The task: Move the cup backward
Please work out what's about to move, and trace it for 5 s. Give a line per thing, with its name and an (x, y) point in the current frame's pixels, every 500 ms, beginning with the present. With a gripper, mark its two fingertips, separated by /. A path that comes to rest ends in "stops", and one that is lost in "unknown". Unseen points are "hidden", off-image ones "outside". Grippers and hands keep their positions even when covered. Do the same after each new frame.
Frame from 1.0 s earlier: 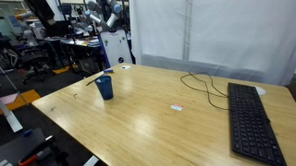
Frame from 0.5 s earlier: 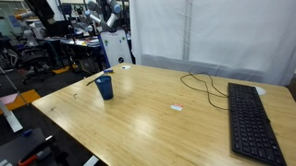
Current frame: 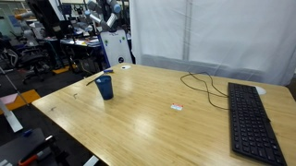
blue plastic cup: (105, 88) (105, 88) (105, 88) (105, 88) (105, 88) (105, 88) (105, 88) (105, 88) (105, 88) (107, 86) (121, 79)
gripper: (63, 37)/(54, 33) (81, 52)/(67, 48) (92, 60)/(79, 56) (106, 64)/(94, 61) (106, 66)/(96, 63) (112, 79)/(101, 76) (115, 81)/(104, 78) (115, 85)/(105, 81) (113, 86)/(108, 84) (110, 84)/(110, 84) (125, 76)/(124, 76)

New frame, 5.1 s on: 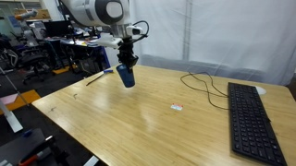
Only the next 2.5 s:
blue plastic cup: (126, 76) (136, 70) (141, 78) (143, 82) stops
gripper: (131, 72)/(130, 72) (142, 66)/(141, 66) (147, 79)/(147, 79) (148, 80)/(147, 79) (150, 78)/(142, 74) (145, 66)/(134, 62)

